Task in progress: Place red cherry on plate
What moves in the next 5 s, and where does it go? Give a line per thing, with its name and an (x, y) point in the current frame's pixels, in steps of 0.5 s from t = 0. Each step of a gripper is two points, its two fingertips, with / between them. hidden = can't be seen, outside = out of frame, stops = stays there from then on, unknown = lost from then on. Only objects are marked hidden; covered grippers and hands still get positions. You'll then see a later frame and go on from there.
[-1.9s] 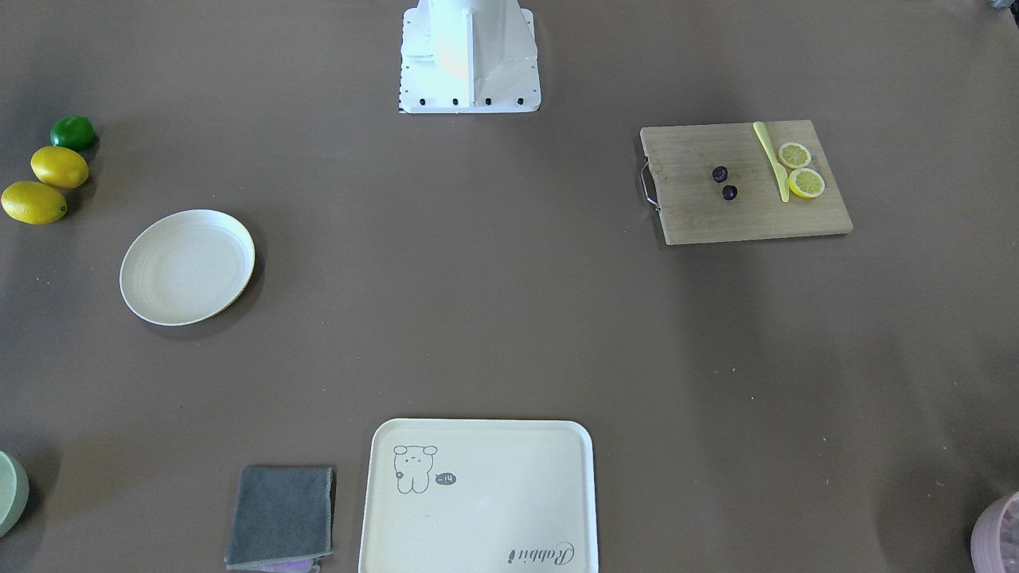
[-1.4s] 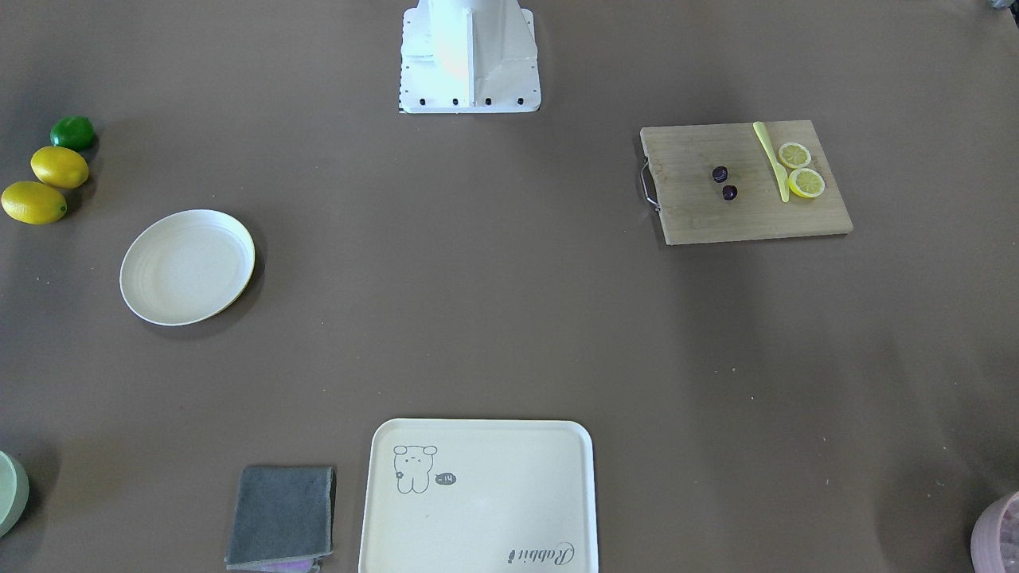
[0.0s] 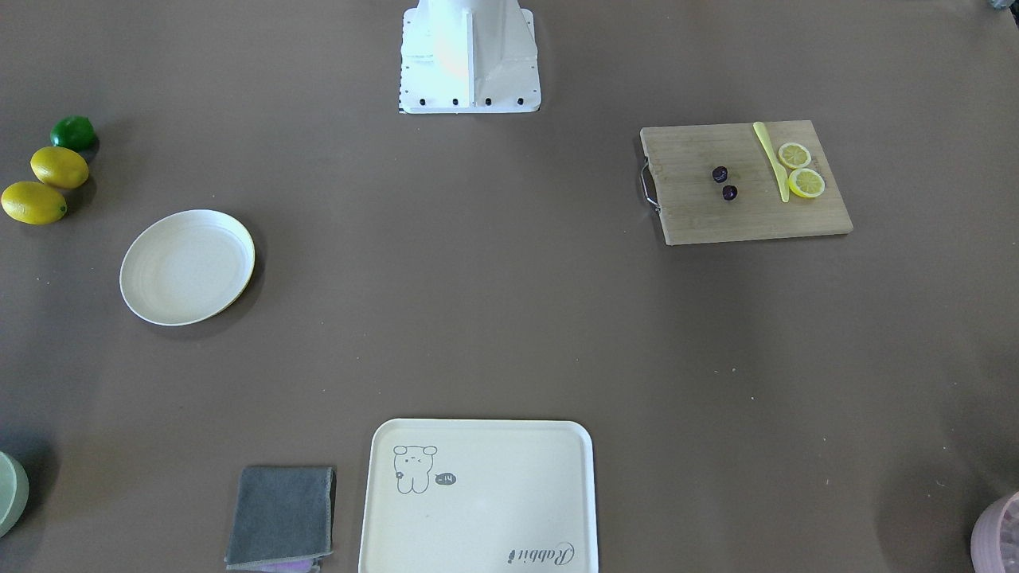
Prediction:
white round plate: (186, 267) (186, 267) (186, 267) (189, 264) (193, 257) (197, 250) (254, 250) (379, 237) (495, 226) (513, 231) (513, 231)
robot's left gripper: outside outside outside outside outside outside outside outside outside outside outside/(975, 234)
robot's right gripper: outside (82, 264)/(18, 269) (148, 270)/(95, 275) (156, 265)/(115, 269) (144, 256)/(128, 258) (140, 257)/(136, 257) (182, 253)/(179, 254) (352, 246)/(350, 246) (444, 215)/(442, 215) (467, 220)/(450, 219) (406, 224)/(350, 219)

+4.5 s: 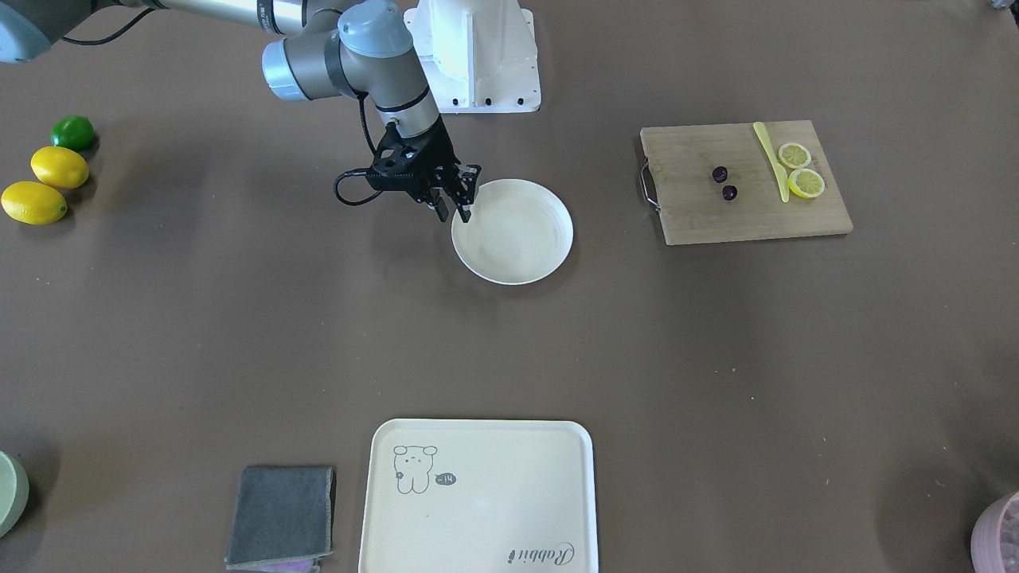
pair of dark red cherries: (726, 183) (726, 183) (726, 183) (726, 183) (726, 183) (726, 183) (726, 183) (711, 183) (648, 203) (580, 224) (524, 243)
robot's left gripper: outside outside/(975, 234) (875, 230)/(824, 216) (788, 206)/(741, 193) (747, 200)/(707, 189) (739, 199)/(712, 192) (734, 198)/(718, 194) (717, 196)/(711, 194) (649, 211)/(643, 208) (551, 242)/(545, 240) (534, 241)/(511, 236)
robot's right gripper: (467, 220)/(450, 219) (406, 224)/(350, 219) (236, 243)/(168, 239) (24, 239)/outside outside outside outside outside outside outside outside

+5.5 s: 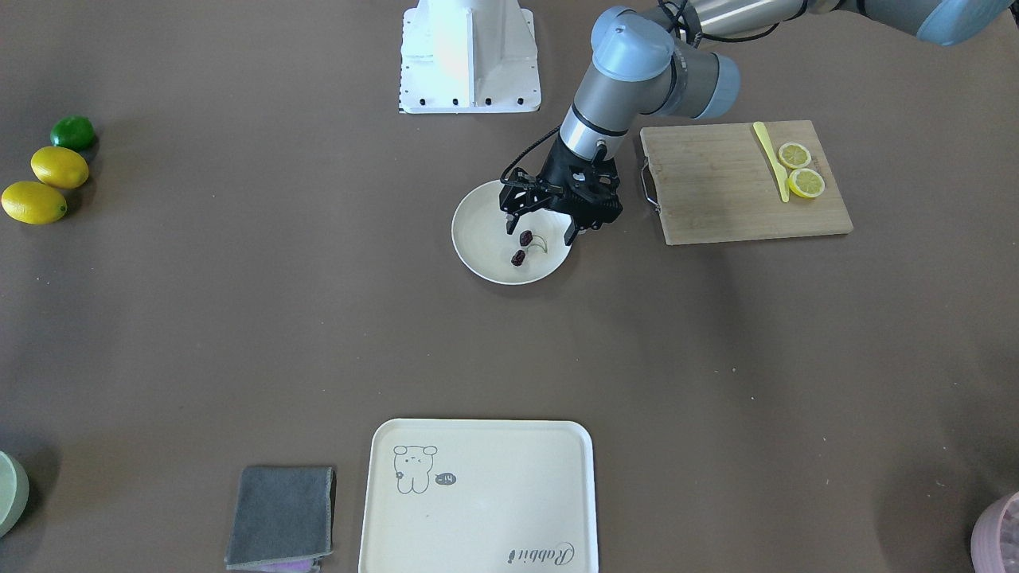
robot's left gripper: (560, 243)/(507, 232) (681, 250)/(618, 241) (929, 258)/(853, 244) outside/(1012, 216) outside outside stops

